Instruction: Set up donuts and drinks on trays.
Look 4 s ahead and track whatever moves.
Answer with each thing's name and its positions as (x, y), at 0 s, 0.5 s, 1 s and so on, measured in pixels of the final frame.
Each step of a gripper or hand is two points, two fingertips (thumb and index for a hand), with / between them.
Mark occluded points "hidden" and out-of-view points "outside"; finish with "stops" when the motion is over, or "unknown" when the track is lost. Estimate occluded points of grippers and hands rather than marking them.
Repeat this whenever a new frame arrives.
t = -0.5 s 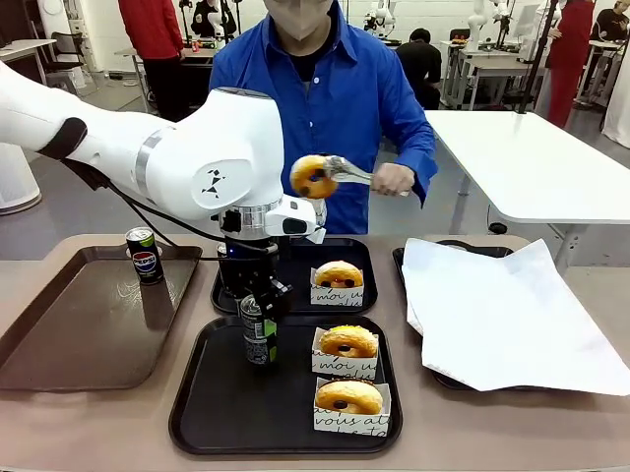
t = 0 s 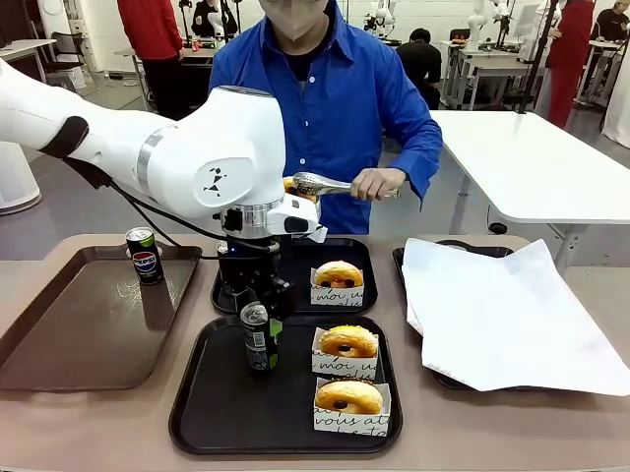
donut with dark toppings: (294, 193) (307, 210) (320, 227) (333, 245) stops
white printed paper box: (297, 208) (310, 225) (322, 241) (335, 258) stops
metal tongs: (345, 187) (360, 182) (375, 176) (390, 171) (374, 169) (371, 170) (375, 172) (383, 174) (390, 177)
human hand on the right: (357, 181)/(352, 195) (362, 181)/(357, 194) (367, 180)/(362, 194) (371, 180)/(366, 194) (358, 179)/(354, 193) (355, 179)/(351, 193) (360, 180)/(355, 195) (367, 182)/(362, 197) (374, 184)/(369, 199)
robot's left gripper: (275, 332)/(246, 311) (278, 331)/(243, 306) (265, 292)/(226, 268) (190, 274)/(147, 260) (162, 275)/(116, 270) (163, 274)/(116, 269) (143, 241)/(104, 255) (21, 221)/(19, 264) outside/(2, 289)

